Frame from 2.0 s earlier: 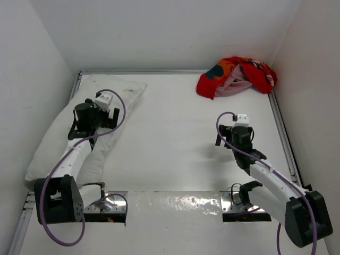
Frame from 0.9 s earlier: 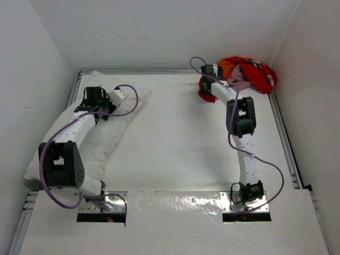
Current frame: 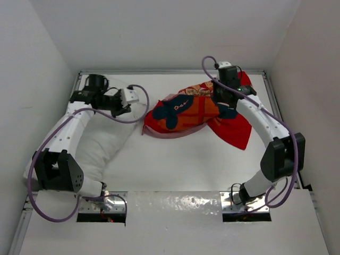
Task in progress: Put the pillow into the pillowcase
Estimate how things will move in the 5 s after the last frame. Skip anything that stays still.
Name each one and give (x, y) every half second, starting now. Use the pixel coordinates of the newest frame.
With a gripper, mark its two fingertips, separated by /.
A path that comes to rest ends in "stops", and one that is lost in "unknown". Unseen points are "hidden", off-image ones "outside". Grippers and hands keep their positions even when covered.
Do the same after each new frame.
red and pink patterned pillowcase: (206, 110) (206, 110) (204, 109) (190, 105) (167, 116) (169, 113) (177, 103) (190, 105) (210, 122) (214, 126) (214, 125)
robot's left gripper: (132, 110)/(132, 112) (162, 115)/(165, 131) (164, 123)/(164, 124) (161, 66)/(161, 68) (158, 71)/(159, 73) (152, 72)/(153, 73) (148, 70)/(149, 72) (167, 52)/(168, 54) (163, 62)/(176, 73) (125, 73)/(138, 89) (118, 113)/(119, 116)
robot's right gripper: (214, 97)/(216, 97) (229, 138)/(248, 140) (238, 131)/(239, 131) (260, 74)/(271, 76) (189, 150)/(203, 139) (159, 160)/(167, 146) (187, 129)/(188, 129) (270, 46)/(272, 46) (238, 70)/(257, 67) (196, 112)/(212, 103) (194, 139)/(194, 138)

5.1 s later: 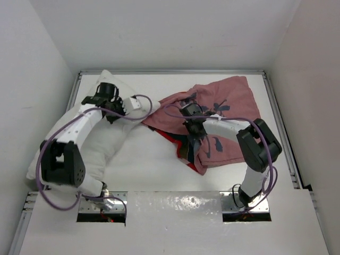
white pillow: (88, 136) (97, 139) (99, 135) (99, 135) (98, 137) (89, 136) (97, 138) (118, 142) (114, 143) (86, 143) (84, 142)
red and pink patterned pillowcase: (215, 124) (221, 120) (220, 122) (220, 122) (220, 122) (219, 122) (219, 120) (219, 114) (219, 116) (213, 116) (207, 119)
robot's left gripper: (117, 117)/(118, 118) (118, 127)/(118, 150) (109, 75)/(124, 81) (118, 102)/(124, 105) (118, 101)/(118, 102) (102, 91)/(103, 93) (103, 96)/(104, 98) (140, 116)/(140, 117) (142, 117)/(142, 119) (92, 106)/(92, 107) (97, 107)/(97, 109)
robot's right gripper: (197, 136)/(197, 136) (210, 123)/(225, 118) (177, 118)/(185, 110) (171, 133)/(178, 127) (175, 121)/(182, 116) (166, 126)/(173, 120) (169, 119)/(169, 119) (172, 70)/(172, 70) (166, 91)/(174, 88) (177, 122)/(189, 118) (168, 126)/(177, 122)

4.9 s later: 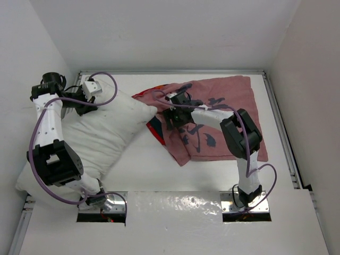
white pillow: (84, 142) (84, 142) (85, 142) (90, 143) (103, 140) (106, 141) (115, 142) (124, 145) (124, 143) stops
red and pink patterned pillowcase: (207, 118) (206, 119) (206, 119) (207, 119) (210, 118) (211, 118) (215, 117) (219, 116) (217, 116) stops
robot's left gripper: (97, 107)/(97, 109) (96, 107)/(97, 109) (97, 108)/(97, 110) (115, 112)/(115, 114) (122, 115)/(123, 117) (119, 116)/(120, 117) (153, 126)/(153, 128) (161, 123)/(161, 124) (149, 105)/(149, 106) (142, 87)/(149, 95) (163, 124)/(161, 140)
robot's right gripper: (169, 128)/(180, 123) (163, 121)/(172, 117) (163, 128)/(165, 127) (169, 121)/(170, 120) (172, 117)/(174, 116) (180, 118)/(181, 118) (174, 90)/(174, 90) (173, 103)/(173, 103) (179, 126)/(179, 125) (192, 115)/(197, 113) (203, 124)/(217, 126)

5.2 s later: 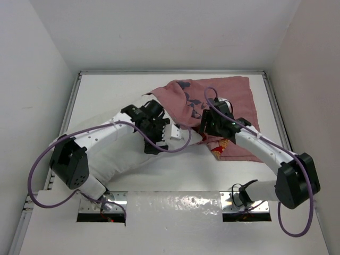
white pillow: (122, 142) (120, 140) (114, 133) (114, 133) (114, 133) (113, 135) (115, 130) (116, 126) stops
robot's left gripper: (159, 136)/(157, 154) (155, 135)/(155, 136) (151, 117)/(151, 118) (151, 120)/(152, 121) (151, 120)/(151, 121) (148, 126)/(148, 127) (156, 118)/(157, 119) stops
robot's right gripper: (199, 129)/(211, 131) (197, 134)/(198, 134) (196, 143)/(196, 143) (192, 140)/(202, 135) (188, 135)/(191, 135) (191, 122)/(192, 122) (184, 142)/(185, 142) (176, 147)/(176, 147) (179, 133)/(186, 131) (184, 117)/(191, 115) (189, 117)/(189, 117)

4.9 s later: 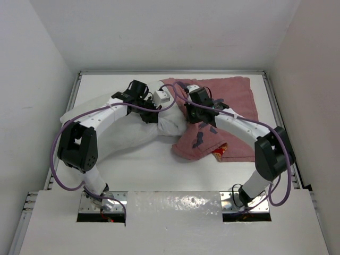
white pillow: (116, 126) (118, 126) (119, 125) (120, 124) (126, 130) (164, 152) (189, 154) (195, 155) (195, 151) (196, 142) (207, 127)
red and pink patterned pillowcase: (215, 118) (215, 118) (216, 118) (216, 118) (217, 117) (221, 109) (216, 101) (215, 98) (215, 97) (214, 96) (180, 91)
robot's left gripper: (157, 120)/(158, 121) (158, 120)/(159, 121) (160, 116)/(163, 122) (103, 70)/(114, 74) (118, 106)/(124, 108) (160, 127)/(163, 132) (139, 97)/(146, 103) (148, 107)/(155, 112) (155, 108)/(155, 109) (153, 108)/(154, 109) (157, 115)/(158, 116)
robot's right gripper: (189, 119)/(189, 119) (174, 122)/(174, 122) (171, 124)/(181, 121) (168, 93)/(182, 90) (165, 94)/(169, 94) (166, 97)/(167, 97) (165, 98)/(176, 95) (160, 111)/(178, 104) (173, 119)/(173, 119) (178, 103)/(179, 103) (179, 102)/(179, 102)

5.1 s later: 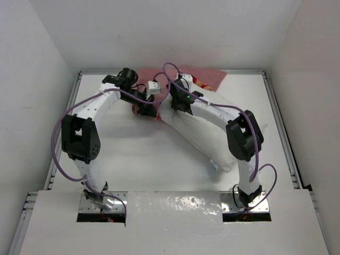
white pillow: (209, 124) (204, 126) (196, 124) (190, 122) (190, 122) (188, 124) (188, 137) (192, 136) stops
red and pink patterned pillowcase: (174, 90) (163, 93) (153, 93) (146, 94) (146, 94) (146, 93) (151, 92) (155, 89) (159, 87) stops
robot's left gripper: (157, 116)/(157, 116) (154, 129)/(154, 129) (156, 117)/(155, 126) (145, 73)/(152, 81) (150, 79)/(154, 81) (156, 76)/(156, 76) (167, 89)/(168, 90) (168, 102)/(169, 107) (120, 89)/(122, 90) (118, 108)/(128, 113) (124, 108)/(133, 112)
robot's right gripper: (177, 105)/(177, 105) (165, 106)/(166, 106) (156, 105)/(159, 106) (163, 86)/(179, 85) (160, 88)/(175, 86) (166, 95)/(166, 95) (161, 92)/(162, 92) (185, 87)/(189, 90) (189, 89)/(193, 89) (150, 123)/(163, 108) (156, 123)/(166, 110)

